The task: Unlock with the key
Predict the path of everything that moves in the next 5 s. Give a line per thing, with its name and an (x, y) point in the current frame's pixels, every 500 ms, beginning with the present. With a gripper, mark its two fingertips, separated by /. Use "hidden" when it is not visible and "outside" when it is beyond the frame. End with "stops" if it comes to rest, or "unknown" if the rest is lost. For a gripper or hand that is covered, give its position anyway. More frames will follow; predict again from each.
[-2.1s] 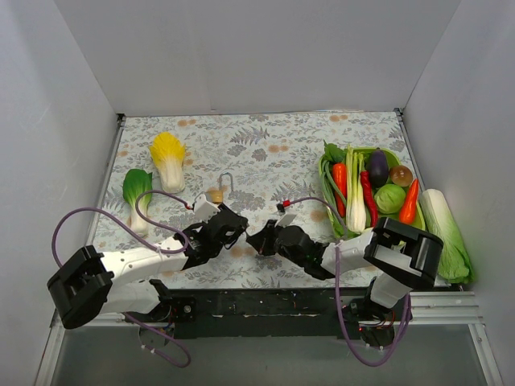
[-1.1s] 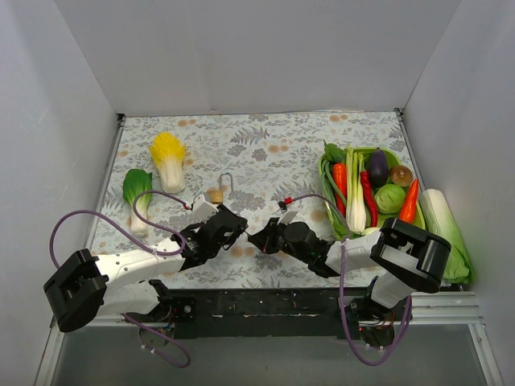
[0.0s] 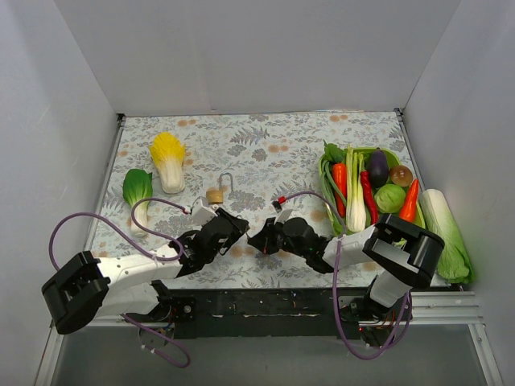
small brass padlock: (244, 228) (243, 231) (235, 230) hidden hidden (249, 229) hidden hidden hidden hidden (253, 212)
small silver key: (249, 237) (249, 237) (253, 233) (277, 234) (292, 229) (291, 227) stops
robot's left gripper: (241, 228)/(247, 223) (241, 231)/(247, 226) (225, 235)/(233, 229) (237, 230)/(245, 225) (239, 228)/(262, 213) (238, 225)/(263, 233) (242, 241)/(254, 248) (252, 229)/(265, 236) (240, 201)/(259, 218) (236, 199)/(247, 220) (246, 203)/(254, 224)
robot's right gripper: (248, 239)/(248, 239) (249, 240)/(249, 240) (254, 237)/(254, 237) (282, 234)/(282, 234) (296, 234)/(296, 234) (293, 231)/(293, 231) stops

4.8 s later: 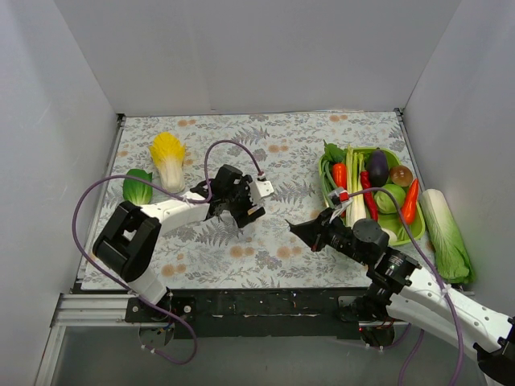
small brass padlock: (253, 211) (253, 214) hidden hidden hidden hidden (270, 254) stops
small silver key: (289, 224) (290, 224) (290, 226) (288, 233) (288, 243) (289, 252) (290, 261) (288, 261) stops
robot's left gripper: (246, 199)/(255, 220) (246, 206)/(253, 226) (248, 208)/(253, 222) (251, 218)/(254, 226) (263, 235)/(265, 246) (269, 246)/(270, 257) (271, 248)/(272, 259) (272, 252)/(273, 263) stops
robot's right gripper: (291, 227)/(291, 227) (292, 228)/(292, 228) (292, 229)/(292, 229) (291, 235)/(291, 235) (291, 257)/(291, 257) (290, 264)/(290, 264) (289, 261)/(289, 261) stops

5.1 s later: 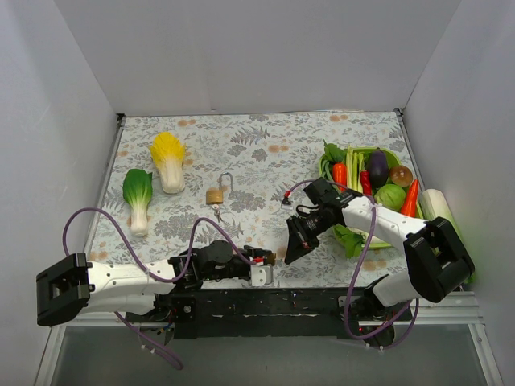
robot's right gripper: (285, 261)/(285, 261) (284, 261)/(284, 261) (283, 263)/(283, 263) (282, 263)/(282, 263) (282, 264)/(282, 264) (283, 264)/(283, 264) (282, 263)/(282, 263) (281, 261)/(281, 261) (278, 263)/(278, 263) (276, 263)/(276, 263) (273, 265)/(273, 265)

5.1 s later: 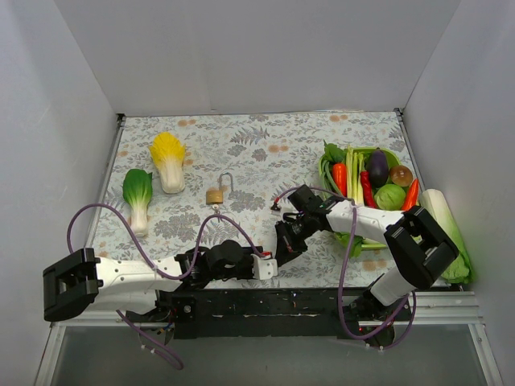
small brass padlock: hidden hidden (265, 266) hidden hidden hidden hidden hidden hidden hidden (260, 250)
small silver key: hidden hidden (273, 267) (274, 267) (275, 267) (276, 266) (277, 266) (278, 266) (280, 267) (284, 260) (289, 255)
robot's left gripper: (264, 255)/(265, 265) (264, 257)/(265, 267) (265, 263)/(265, 274) (266, 264)/(268, 275) (265, 265)/(268, 275) (266, 264)/(269, 274) (265, 262)/(269, 272) (269, 256)/(272, 266) (266, 249)/(271, 258) (260, 245)/(264, 254) (260, 230)/(269, 259)
robot's right gripper: (273, 265)/(273, 265) (274, 268)/(274, 268) (275, 267)/(275, 267) (275, 265)/(275, 265) (275, 266)/(275, 266) (276, 266)/(276, 266) (277, 267)/(277, 267) (277, 271)/(277, 271) (279, 270)/(279, 270) (285, 258)/(285, 258) (293, 259)/(293, 259)

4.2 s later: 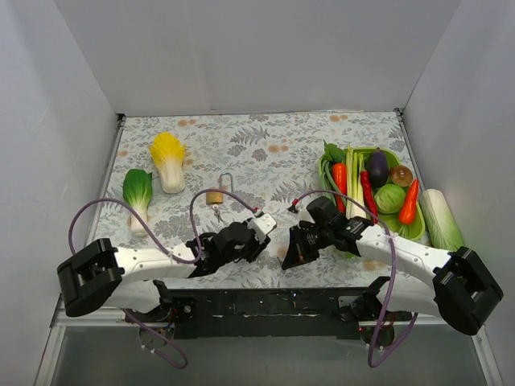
small silver key: (281, 263) (286, 258) (291, 254) (289, 253) (289, 263) (289, 269) (289, 267) (287, 255) (284, 243) (281, 237) (281, 236)
robot's left gripper: (260, 238)/(266, 245) (258, 249)/(260, 258) (255, 228)/(270, 254) (264, 238)/(282, 238) (278, 256)/(285, 259) (284, 264)/(288, 267) (287, 266)/(289, 267) (286, 262)/(287, 263) (279, 239)/(280, 239) (277, 236)/(278, 235) (278, 234)/(279, 233)
robot's right gripper: (282, 267)/(282, 267) (289, 255)/(289, 255) (293, 258)/(293, 258) (292, 259)/(292, 259) (289, 267)/(289, 267) (290, 271)/(290, 271) (290, 271)/(290, 271) (289, 272)/(292, 269) (288, 254)/(295, 247) (285, 238)/(292, 231) (282, 237)/(286, 232)

